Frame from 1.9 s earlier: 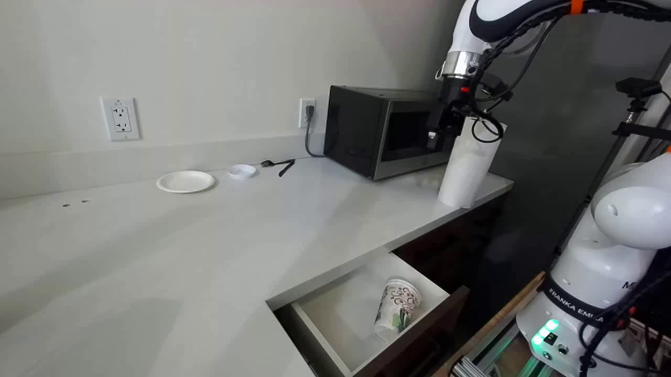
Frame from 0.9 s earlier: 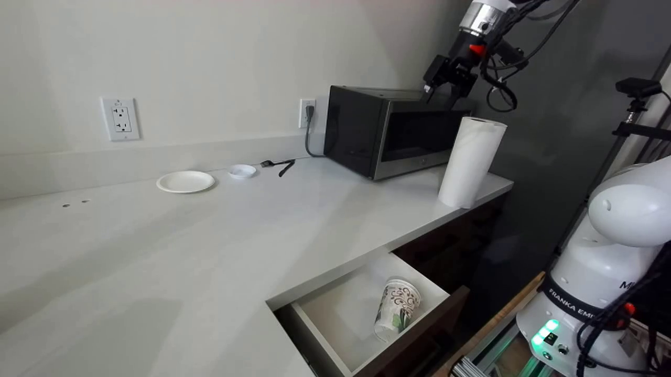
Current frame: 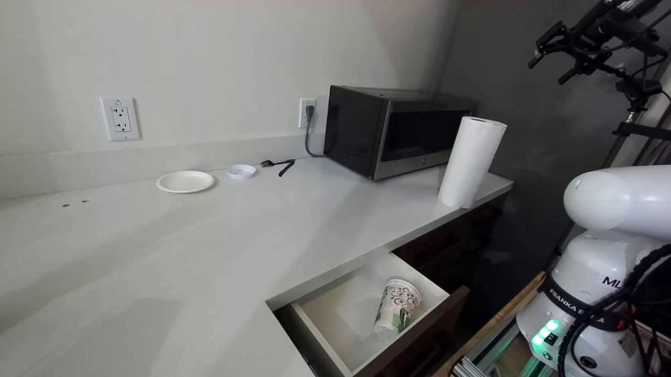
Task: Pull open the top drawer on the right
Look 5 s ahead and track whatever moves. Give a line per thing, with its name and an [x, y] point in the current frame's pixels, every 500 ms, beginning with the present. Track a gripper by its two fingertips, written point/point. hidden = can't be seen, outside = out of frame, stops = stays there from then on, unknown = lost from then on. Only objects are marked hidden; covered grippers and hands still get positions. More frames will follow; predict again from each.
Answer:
gripper: [555, 83]/[527, 69] [570, 87]/[541, 73] [572, 91]/[542, 76] [559, 100]/[529, 89] [561, 138]/[530, 130] [556, 167]/[526, 159] [566, 192]/[536, 184] [565, 194]/[535, 187] [564, 226]/[534, 222] [573, 245]/[540, 239] [566, 239]/[537, 229]

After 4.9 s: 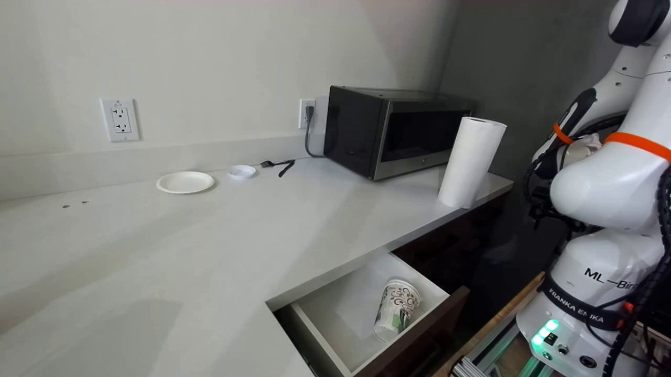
gripper: [568, 240]/[538, 231] [548, 240]/[524, 225] [546, 242]/[522, 226] [546, 239]/[523, 224] [546, 240]/[522, 225] [534, 241]/[512, 226] [530, 241]/[509, 225] [526, 236]/[508, 219] [521, 239]/[503, 222] [514, 238]/[497, 221] [510, 236]/[493, 220]

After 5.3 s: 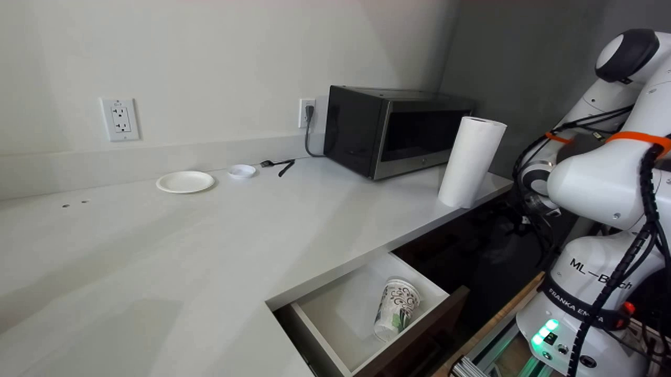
white drawer with dark wood front: [470, 209] [470, 209] [470, 209] [477, 213] [483, 217] [485, 218] [486, 219] [486, 219] [486, 219] [487, 219] [492, 222]
gripper: [506, 235]/[490, 219] [500, 235]/[483, 219] [502, 238]/[483, 224] [506, 241]/[487, 226] [529, 253]/[508, 236] [537, 244]/[514, 228] [565, 218]/[536, 206] [548, 211]/[520, 201] [530, 218]/[504, 207] [528, 229]/[502, 218] [534, 238]/[508, 227]

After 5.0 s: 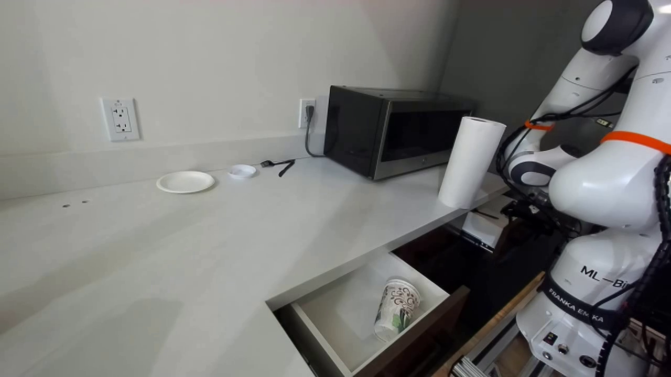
white drawer with dark wood front: [492, 222] [503, 228] [503, 228] [503, 228] [503, 228] [503, 228] [503, 228] [506, 230] [512, 232] stops
black plastic spoon: [481, 214] [494, 219] [495, 219] [495, 219] [495, 219] [495, 219] [495, 219] [498, 220] [505, 224] stops
gripper: [534, 238]/[508, 227] [551, 246]/[524, 232] [546, 217]/[519, 205] [553, 219]/[524, 214] [559, 218]/[535, 219] [556, 213]/[536, 217] [542, 214]/[524, 220] [548, 225]/[530, 232] [566, 233]/[547, 239] [566, 227]/[546, 233] [545, 215]/[528, 221]

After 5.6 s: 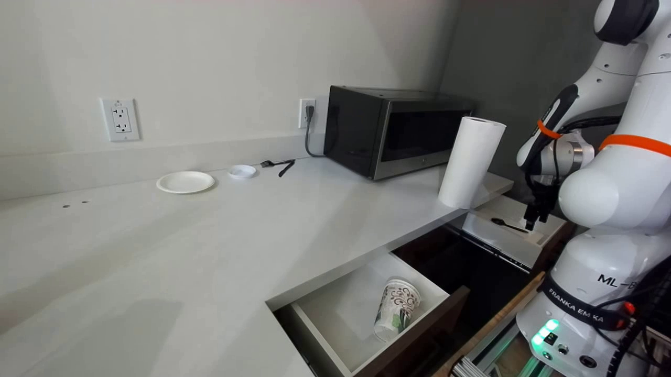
gripper: [542, 222]/[530, 230] [537, 222]/[526, 230] [548, 230]/[537, 238] [555, 236]/[547, 244] [552, 235]/[540, 242] [535, 222]/[523, 228] [520, 212]/[508, 220] [487, 189]/[473, 198] [483, 188]/[469, 197] [486, 181]/[471, 190] [502, 142]/[482, 152]

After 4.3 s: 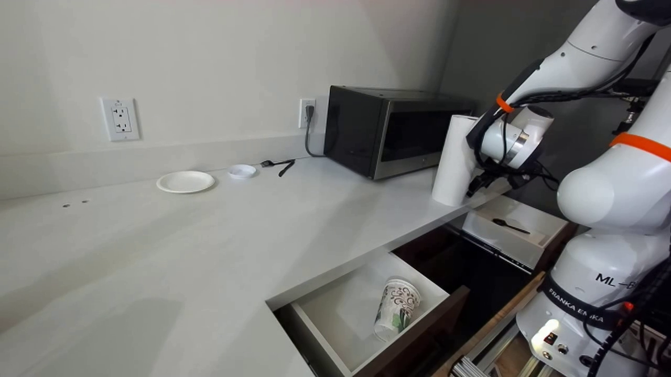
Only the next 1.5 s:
gripper: [483, 188]/[469, 197] [495, 162]/[477, 171] [509, 114]/[485, 126] [517, 73]/[487, 85]

